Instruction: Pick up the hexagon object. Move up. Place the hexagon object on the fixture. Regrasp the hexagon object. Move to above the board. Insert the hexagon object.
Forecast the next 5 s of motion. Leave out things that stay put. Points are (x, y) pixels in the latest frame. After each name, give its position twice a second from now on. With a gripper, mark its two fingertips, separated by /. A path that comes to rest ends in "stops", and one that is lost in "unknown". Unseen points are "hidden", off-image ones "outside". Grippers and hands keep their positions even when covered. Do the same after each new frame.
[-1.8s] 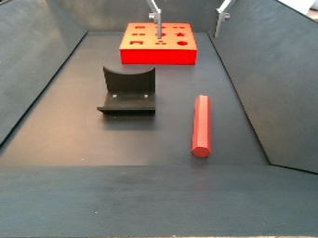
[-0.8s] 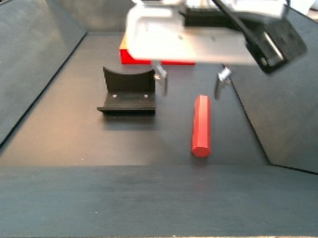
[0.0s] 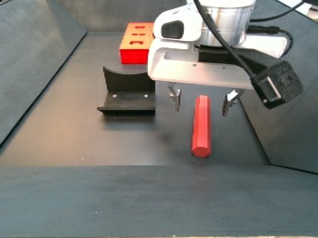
red hexagonal peg: (202, 126) (202, 126) (202, 126) (205, 126) (207, 125) (207, 122) (210, 115) (212, 106) (215, 93) (218, 81) (225, 61)
gripper: (180, 108)/(220, 112) (184, 117)/(224, 121) (184, 121)/(223, 125) (186, 124)/(224, 127) (197, 124)/(214, 125) (197, 121)/(214, 123) (199, 119)/(216, 121) (202, 105)/(220, 107) (203, 93)/(222, 95) (205, 82)/(225, 84) (209, 64)/(231, 66)

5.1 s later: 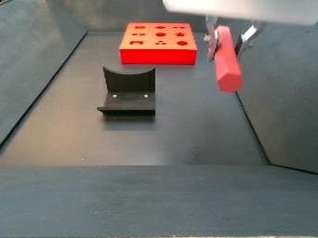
red hexagonal peg: (226, 57) (213, 44) (188, 36) (161, 34) (146, 25) (135, 23) (128, 24) (129, 40) (130, 63) (128, 75) (128, 76)
gripper: (211, 59)/(233, 61) (202, 43)/(224, 45) (172, 38)/(194, 40) (151, 36)/(172, 39) (136, 28)/(155, 30) (125, 23)/(144, 25) (118, 21)/(137, 22) (120, 31)/(139, 31) (121, 62)/(137, 61) (120, 74)/(136, 74) (110, 71)/(145, 71)

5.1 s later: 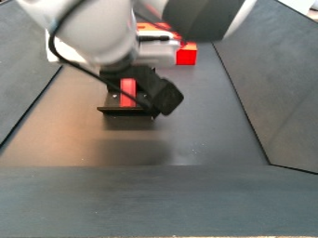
red hexagonal peg: (128, 76) (128, 76) (128, 76) (128, 76) (128, 76) (128, 76) (128, 76) (128, 76) (128, 76) (128, 76) (130, 69)
gripper: (109, 67)/(145, 67) (104, 42)/(143, 42) (99, 9)/(140, 7) outside outside outside outside outside outside (109, 32)/(148, 28) (112, 55)/(147, 52)

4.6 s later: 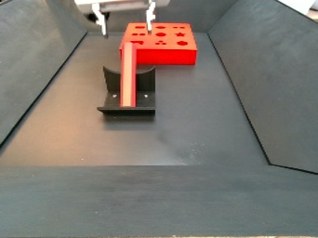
red hexagonal peg: (128, 76) (130, 68) (133, 60) (135, 34) (137, 9) (139, 0) hidden hidden hidden hidden (174, 1)
gripper: (110, 36)/(148, 33) (112, 59)/(147, 56) (124, 55)/(139, 54) (125, 22)/(142, 21) outside outside outside outside outside outside outside

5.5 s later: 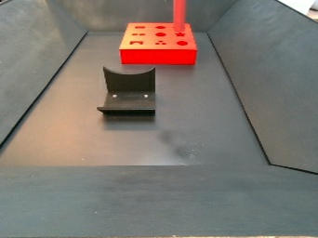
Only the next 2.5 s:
red hexagonal peg: (180, 4) (185, 14) (184, 16) (182, 21) (180, 27) (179, 30)
gripper: outside outside outside/(191, 0) (181, 1)/(192, 4) (176, 9)/(187, 11) (173, 20)/(184, 23)

